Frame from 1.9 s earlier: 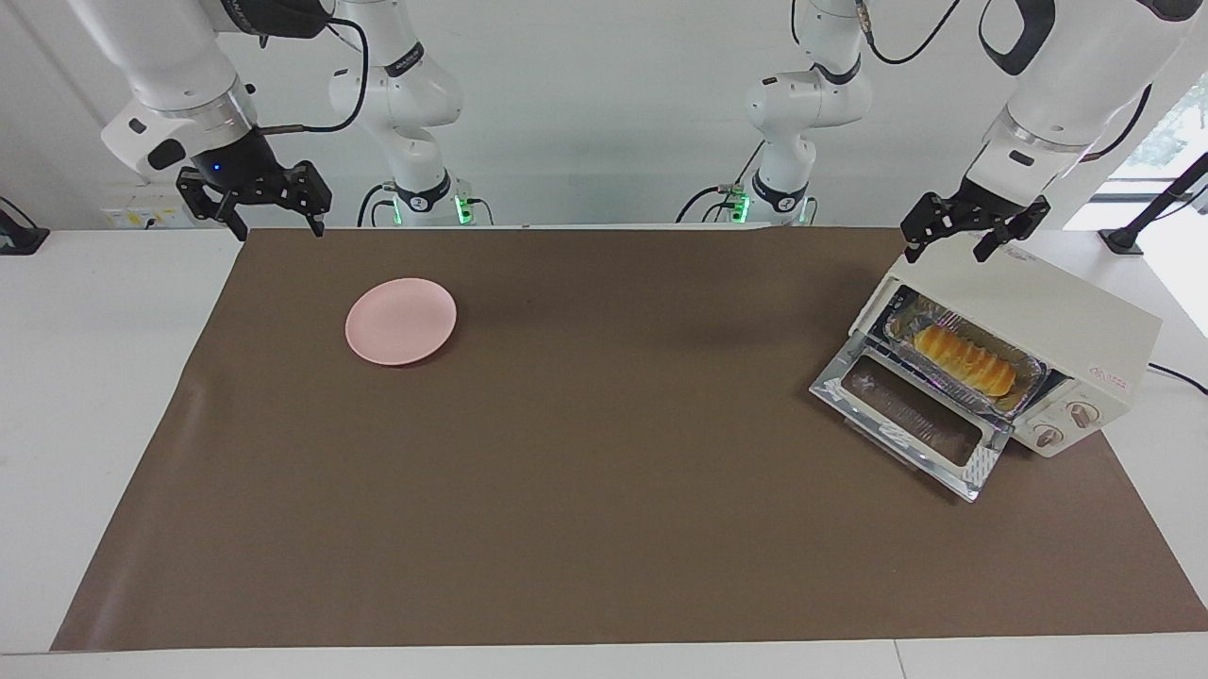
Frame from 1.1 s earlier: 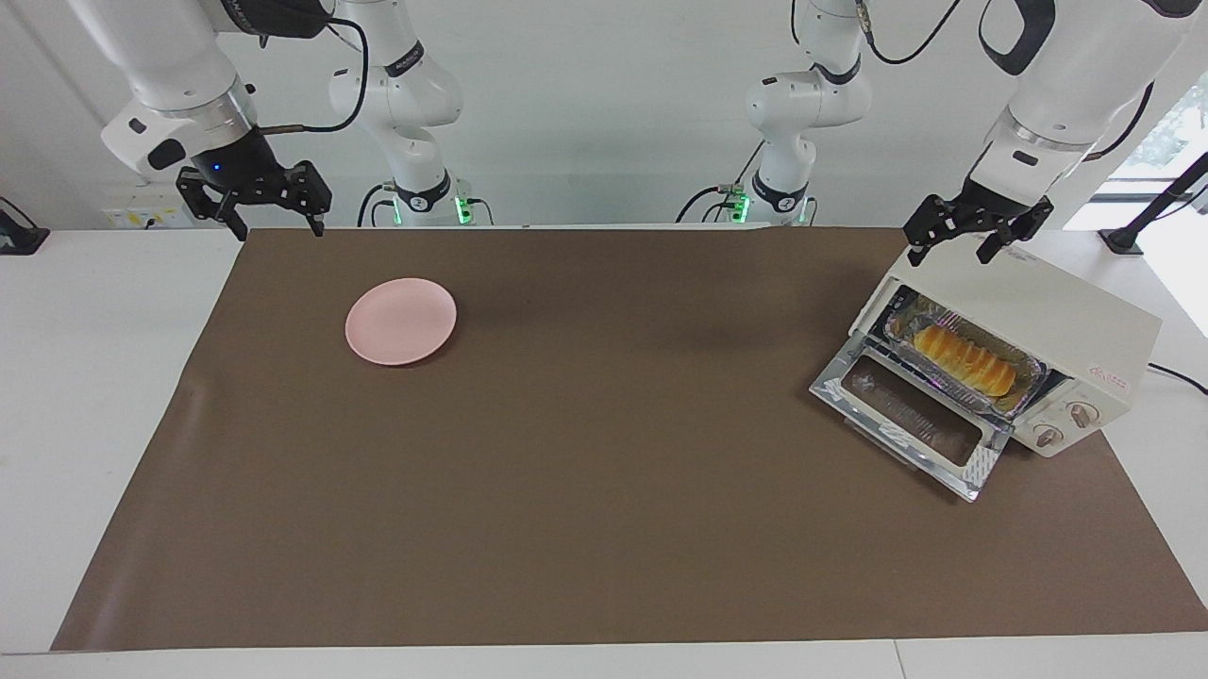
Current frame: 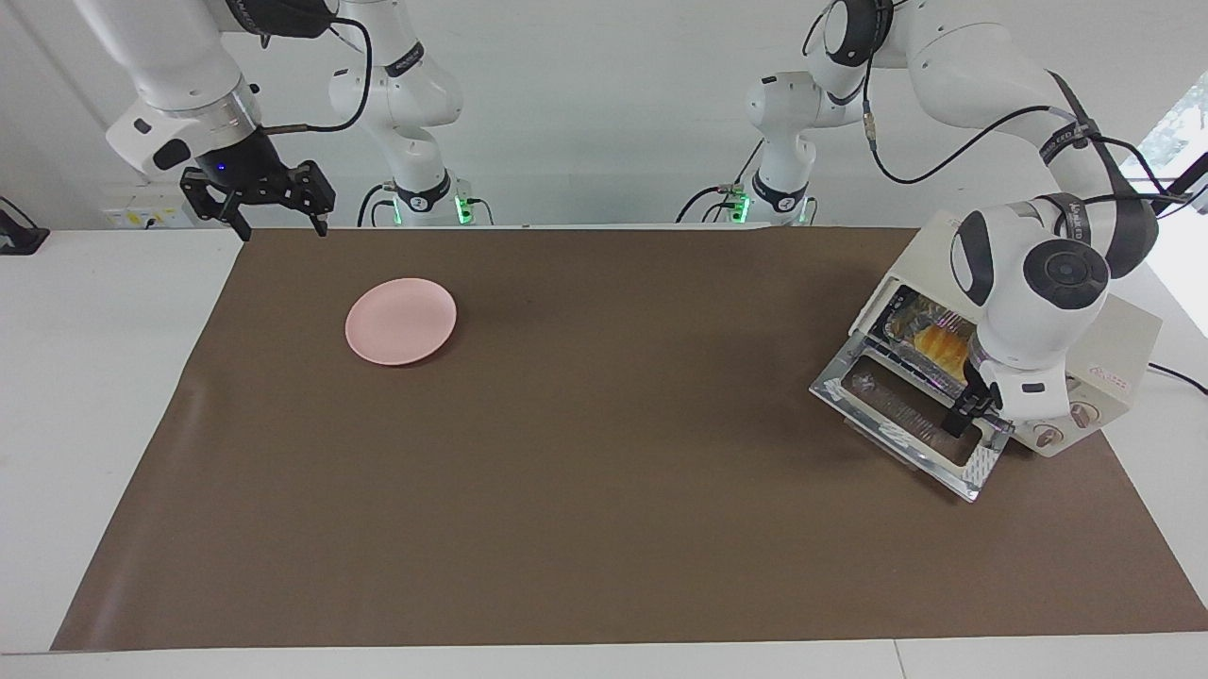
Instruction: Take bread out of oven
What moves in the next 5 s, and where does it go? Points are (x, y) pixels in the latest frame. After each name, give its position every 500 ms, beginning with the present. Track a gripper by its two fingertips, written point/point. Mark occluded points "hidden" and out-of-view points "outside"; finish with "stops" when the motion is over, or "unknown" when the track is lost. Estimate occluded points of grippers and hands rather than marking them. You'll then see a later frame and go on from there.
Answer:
yellow ridged bread: (963, 360) (963, 360) (961, 362) (936, 382) (795, 412) (694, 408) stops
aluminium foil tray: (961, 356) (961, 356) (959, 358) (934, 378) (797, 404) (696, 396) stops
robot's left gripper: (959, 426)/(993, 383) (937, 416)/(965, 373) (915, 410)/(932, 384) (915, 409)/(916, 408) (736, 408)/(737, 408) (654, 397)/(655, 397) (649, 401)/(673, 402) (808, 361)/(869, 351) (868, 262)/(930, 252) (860, 252)/(923, 244) (858, 255)/(921, 249)
robot's right gripper: (249, 235)/(319, 231) (248, 235)/(319, 231) (247, 235)/(318, 231) (247, 235)/(317, 231) (247, 235)/(318, 231) (246, 235)/(317, 231) (247, 235)/(318, 231) (291, 246)/(361, 242) (416, 284)/(481, 283) (559, 334)/(616, 337) (612, 380)/(666, 387)

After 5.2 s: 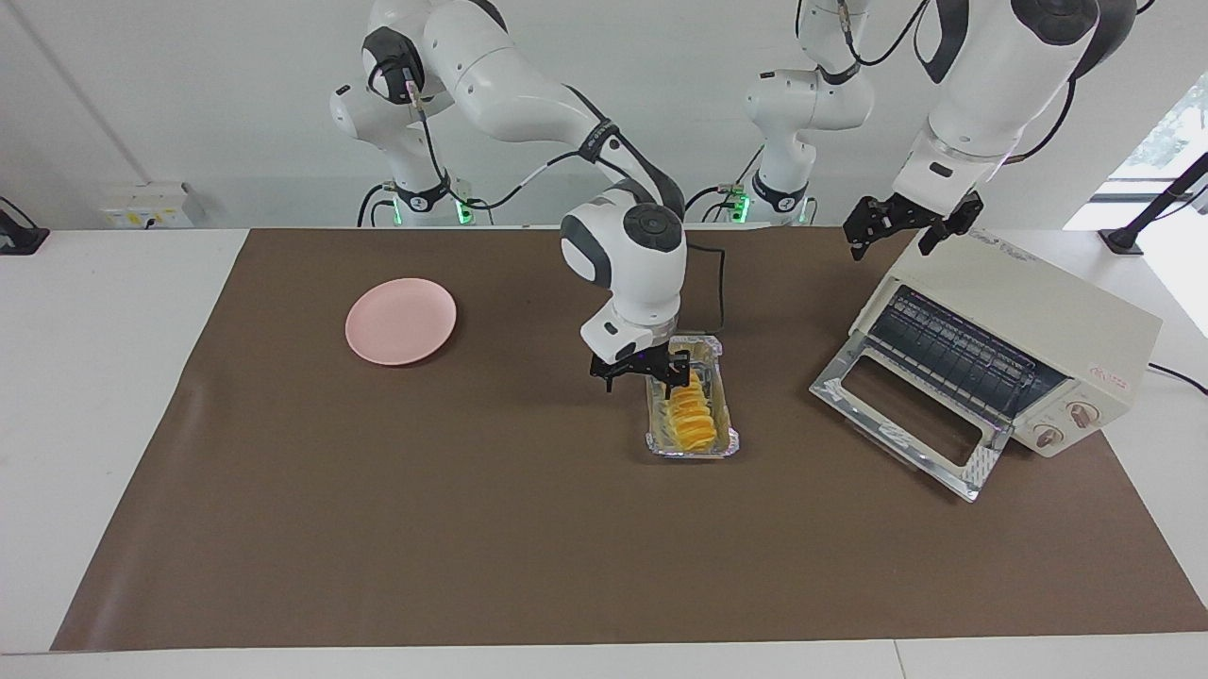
yellow ridged bread: (687, 409) (687, 409) (682, 409) (645, 416) (578, 432) (439, 476) (397, 489) stops
aluminium foil tray: (687, 398) (687, 398) (681, 397) (644, 404) (578, 420) (431, 463) (388, 477) stops
robot's right gripper: (610, 391)/(663, 397) (609, 408)/(657, 413) (629, 412)/(644, 413) (627, 415)/(628, 415) (535, 433)/(536, 433) (388, 478)/(388, 478) (343, 498)/(344, 498) (333, 496)/(361, 495) (331, 474)/(392, 468) (349, 483)/(409, 477) (354, 489)/(410, 483)

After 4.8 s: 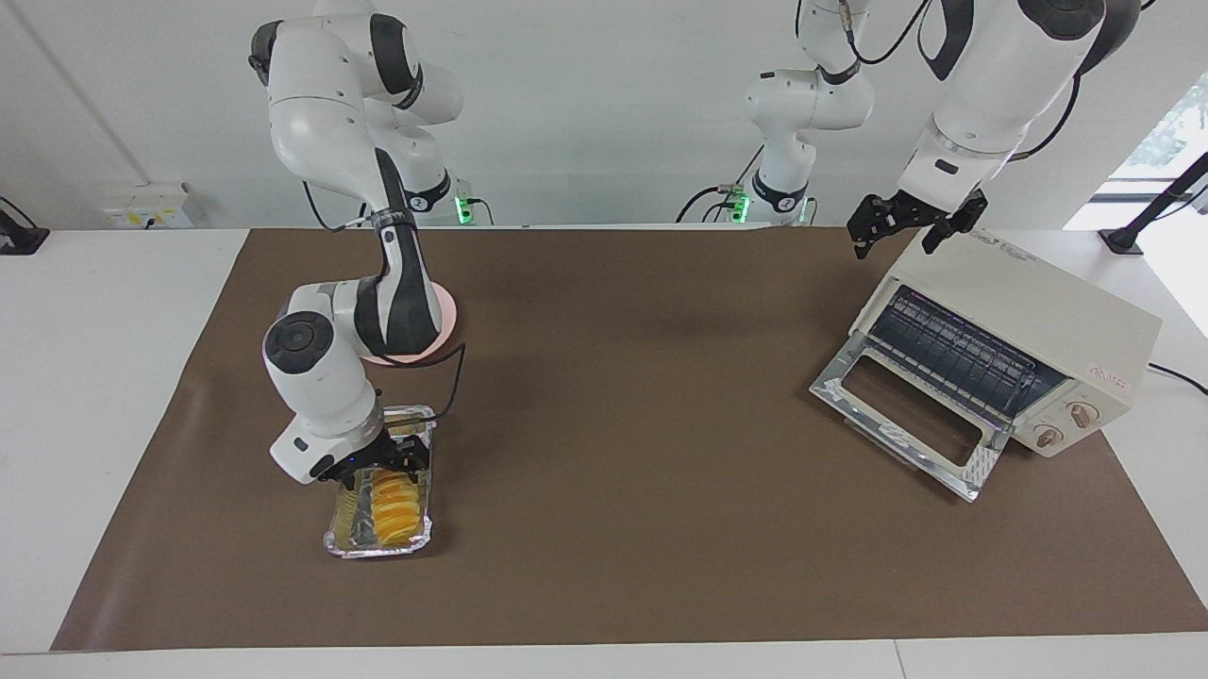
yellow ridged bread: (395, 494) (395, 494) (390, 492) (379, 476) (359, 414) (353, 340) (370, 326) (404, 331) stops
robot's right gripper: (352, 485)/(411, 479) (361, 495)/(409, 490) (382, 496)/(394, 494) (373, 483)/(379, 482) (353, 413)/(360, 412) (346, 325)/(352, 324) (368, 323)/(374, 323) (399, 331)/(405, 331) (411, 338)/(416, 338) (412, 337)/(417, 337) (391, 331)/(430, 329)

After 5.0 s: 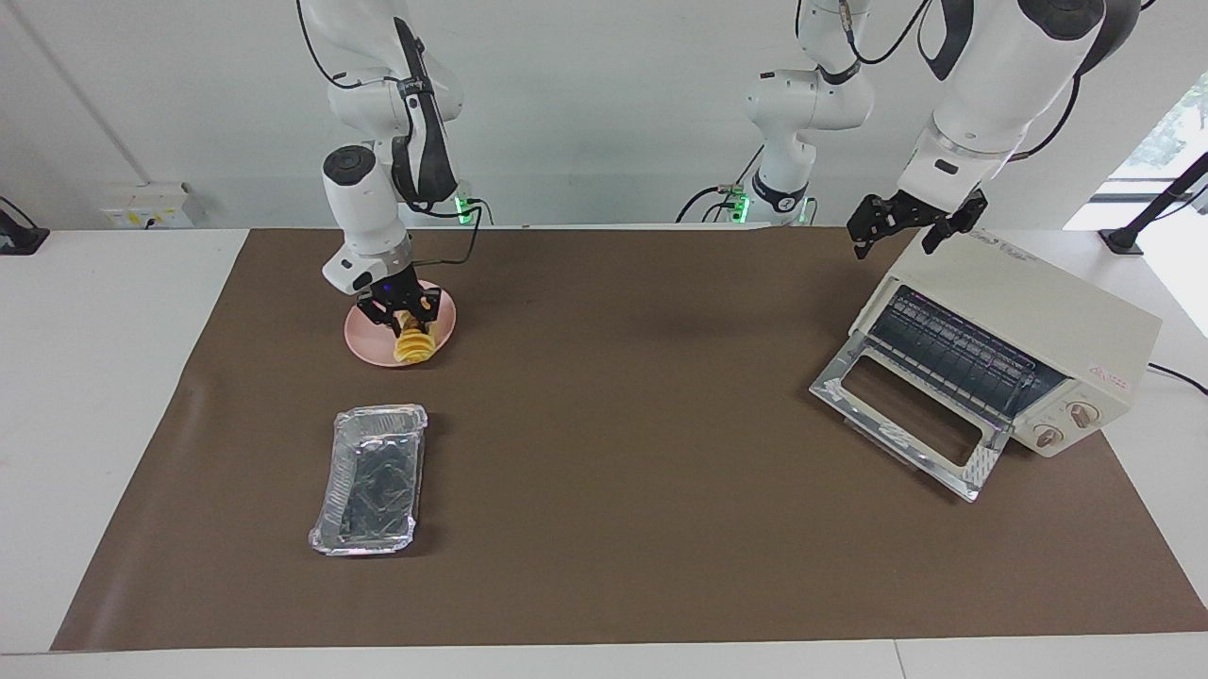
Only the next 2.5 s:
robot's right gripper: (394, 333)/(429, 331) (367, 305)/(420, 302) (306, 278)/(369, 272) (255, 236)/(324, 229) (246, 251)/(316, 244) (243, 253)/(313, 246)

